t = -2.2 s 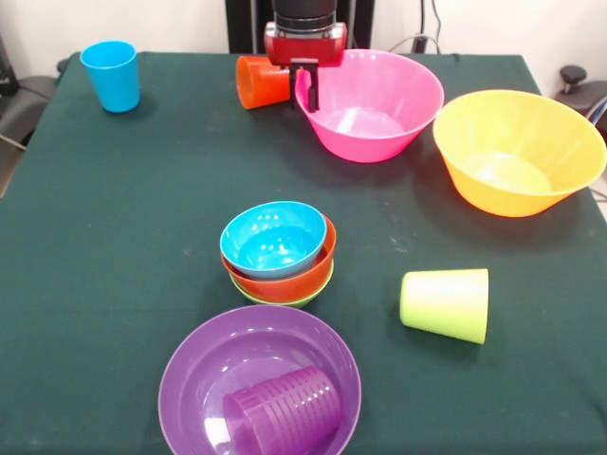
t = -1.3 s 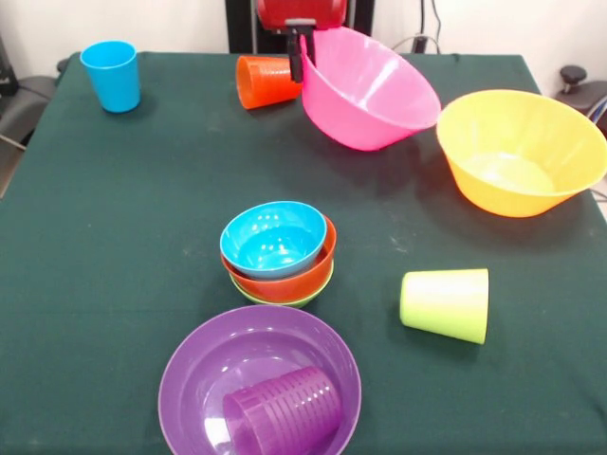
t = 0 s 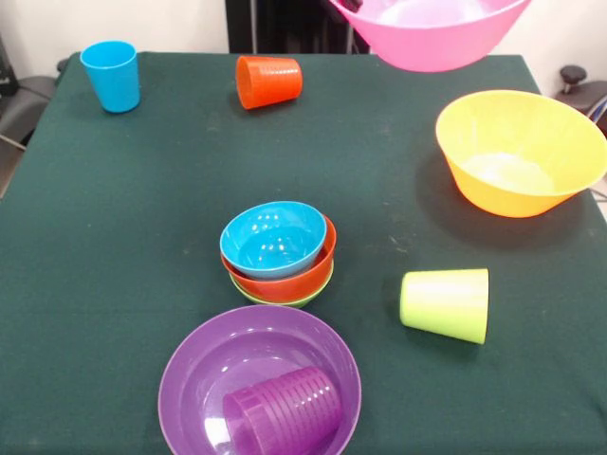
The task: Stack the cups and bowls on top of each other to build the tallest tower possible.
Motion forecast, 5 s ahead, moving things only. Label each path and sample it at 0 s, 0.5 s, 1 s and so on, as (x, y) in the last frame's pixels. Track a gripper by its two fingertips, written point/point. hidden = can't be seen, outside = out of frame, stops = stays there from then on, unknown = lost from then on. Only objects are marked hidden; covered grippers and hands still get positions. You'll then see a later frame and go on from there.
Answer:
large pink bowl: (427, 4) (436, 36) (391, 82) (325, 118) (297, 122) (288, 133) (289, 146) (282, 158) (265, 166) (264, 170) (267, 175)
robot gripper: (341, 19)/(357, 10) (335, 53)/(352, 45) (288, 106)/(305, 101) (226, 131)/(245, 127) (200, 142)/(218, 136) (190, 150)/(207, 144) (188, 161)/(206, 155) (175, 171)/(194, 165) (158, 177)/(176, 172) (157, 181)/(175, 176) (165, 188)/(183, 183)

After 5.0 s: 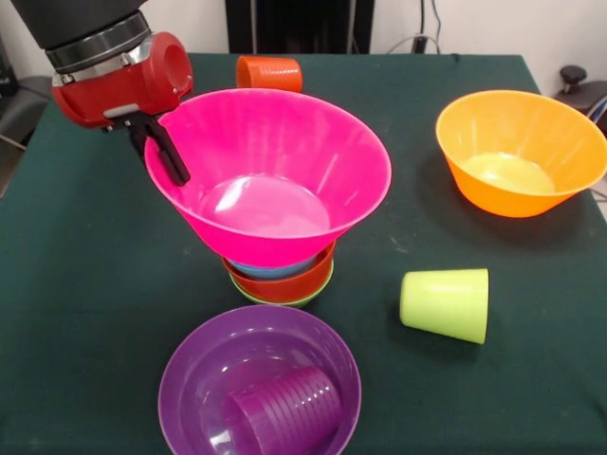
large pink bowl: (267, 175) (265, 181) (263, 185) (276, 186) (306, 187) (322, 187) (319, 187) (304, 182) (278, 177) stops
robot gripper: (165, 188)/(183, 183) (165, 192)/(183, 188) (164, 195)/(182, 191) (176, 197)/(194, 193) (205, 198)/(224, 195) (223, 200)/(242, 197) (219, 198)/(238, 195) (204, 191)/(223, 187) (175, 181)/(196, 179) stops

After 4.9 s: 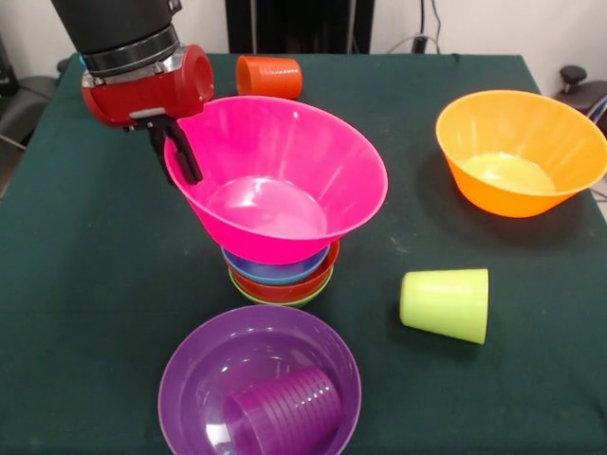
large pink bowl: (275, 178) (278, 183) (279, 186) (283, 191) stops
robot gripper: (175, 185)/(194, 181) (180, 190)/(200, 186) (181, 194)/(200, 190) (188, 198)/(207, 194) stops

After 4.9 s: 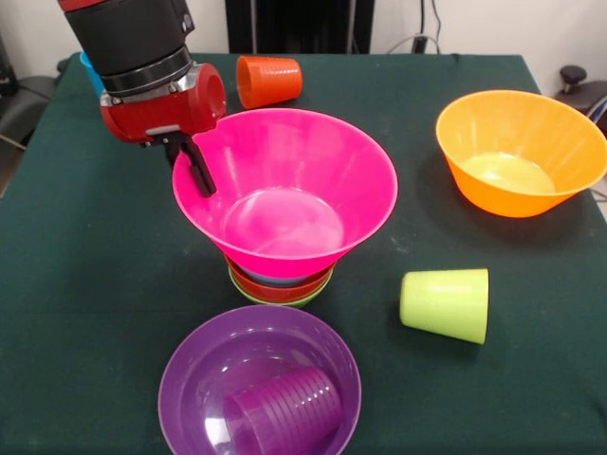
robot gripper: (190, 199)/(209, 195) (190, 199)/(209, 195) (182, 200)/(220, 194) (177, 200)/(228, 192) (170, 194)/(221, 187) (143, 173)/(195, 166) (110, 115)/(166, 107) (119, 59)/(181, 51) (157, 53)/(224, 49) (145, 61)/(211, 66) (75, 42)/(135, 57)

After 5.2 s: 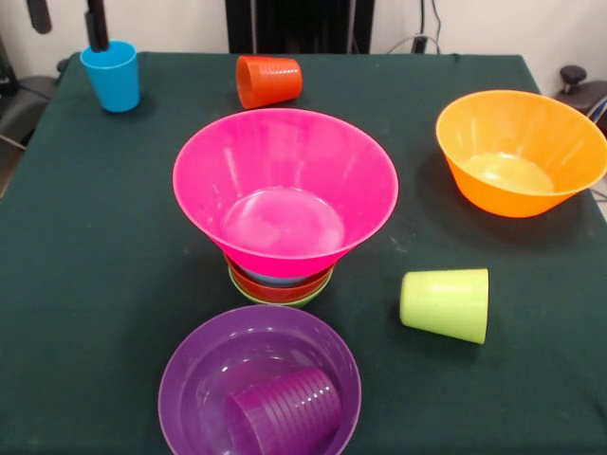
robot gripper: (43, 31)/(100, 50) (27, 10)/(76, 31) (36, 21)/(79, 44) (51, 28)/(89, 51) (76, 42)/(114, 63) (100, 70)/(135, 90) (119, 80)/(154, 99) (127, 60)/(160, 78) (111, 32)/(139, 51) (91, 23)/(112, 40) (90, 32)/(109, 49)

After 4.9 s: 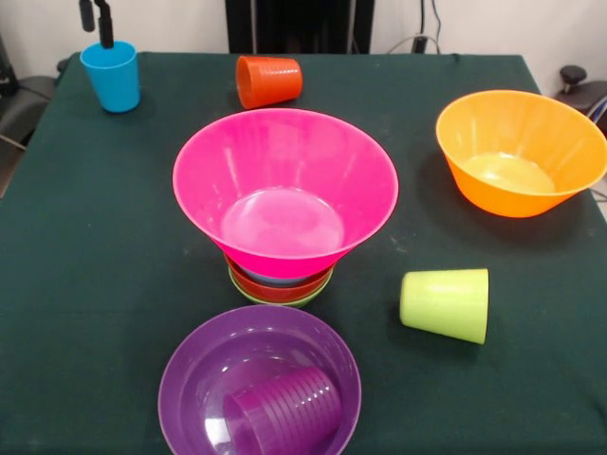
robot gripper: (89, 30)/(107, 47) (101, 46)/(120, 62) (111, 53)/(131, 69) (120, 58)/(141, 74) (124, 55)/(145, 71) (127, 52)/(148, 67) (128, 54)/(149, 68) (135, 59)/(155, 73) (140, 62)/(160, 76) (126, 55)/(146, 67) (101, 34)/(120, 47)

